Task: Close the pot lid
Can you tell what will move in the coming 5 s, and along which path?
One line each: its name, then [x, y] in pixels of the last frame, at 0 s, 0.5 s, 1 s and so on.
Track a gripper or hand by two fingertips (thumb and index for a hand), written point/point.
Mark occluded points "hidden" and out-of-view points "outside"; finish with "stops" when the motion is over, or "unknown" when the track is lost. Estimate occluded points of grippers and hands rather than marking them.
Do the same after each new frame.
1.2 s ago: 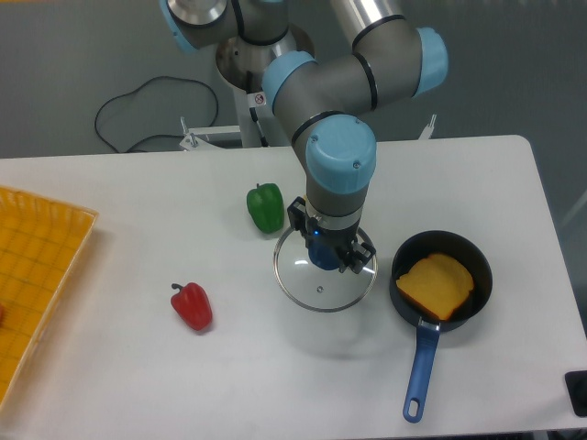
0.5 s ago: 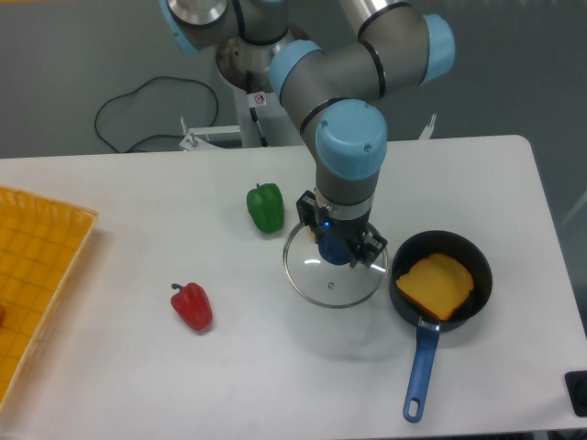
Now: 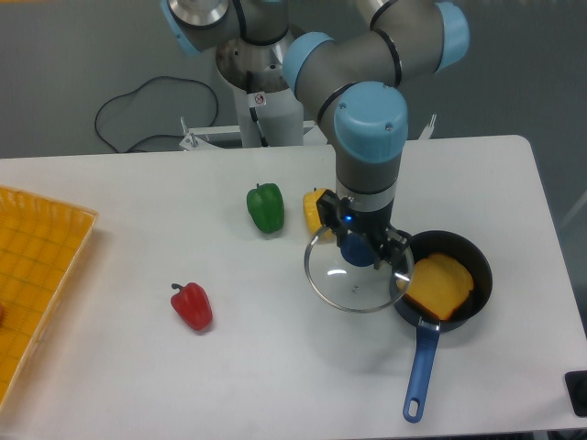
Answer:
glass lid with blue knob: [358, 266] [377, 265] [396, 265] [415, 264] [421, 263] [429, 267] [437, 271] [441, 271] stops
gripper: [372, 261]/[348, 246] [395, 261]/[371, 247] [411, 258]/[386, 245] [432, 262]/[407, 250] [438, 260]/[412, 248] [447, 265]/[422, 252] [453, 270]/[428, 257] [461, 266]/[436, 253] [463, 271]/[438, 258] stops

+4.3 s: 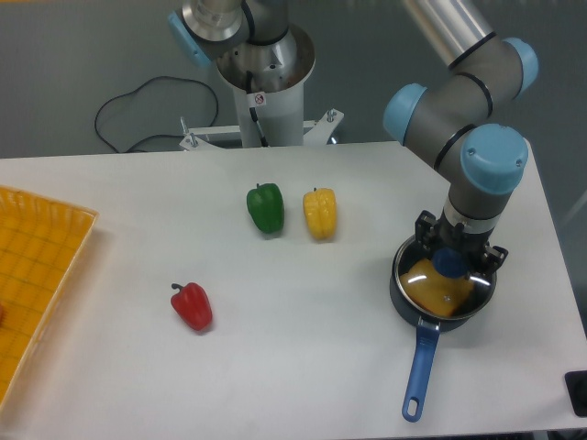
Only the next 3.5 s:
glass lid with blue knob: [445, 274] [445, 274] [445, 274] [445, 274] [445, 274] [445, 274] [407, 291] [374, 305]
dark pot with blue handle: [439, 294] [439, 294] [439, 294] [439, 294] [439, 294] [439, 294] [399, 311] [365, 324]
yellow bread slice: [436, 286] [436, 286] [436, 286] [436, 286] [436, 286] [436, 286] [400, 303] [370, 318]
human hand: outside outside outside outside outside [395, 414]/[441, 423] [336, 426]/[373, 426] [285, 436]/[315, 428]
gripper: [463, 273]/[438, 260] [463, 273]/[438, 260] [474, 276]/[429, 253] [476, 271]/[427, 247] [455, 242]/[411, 212] [433, 184]/[404, 142] [426, 154]/[400, 109] [427, 150]/[398, 107]

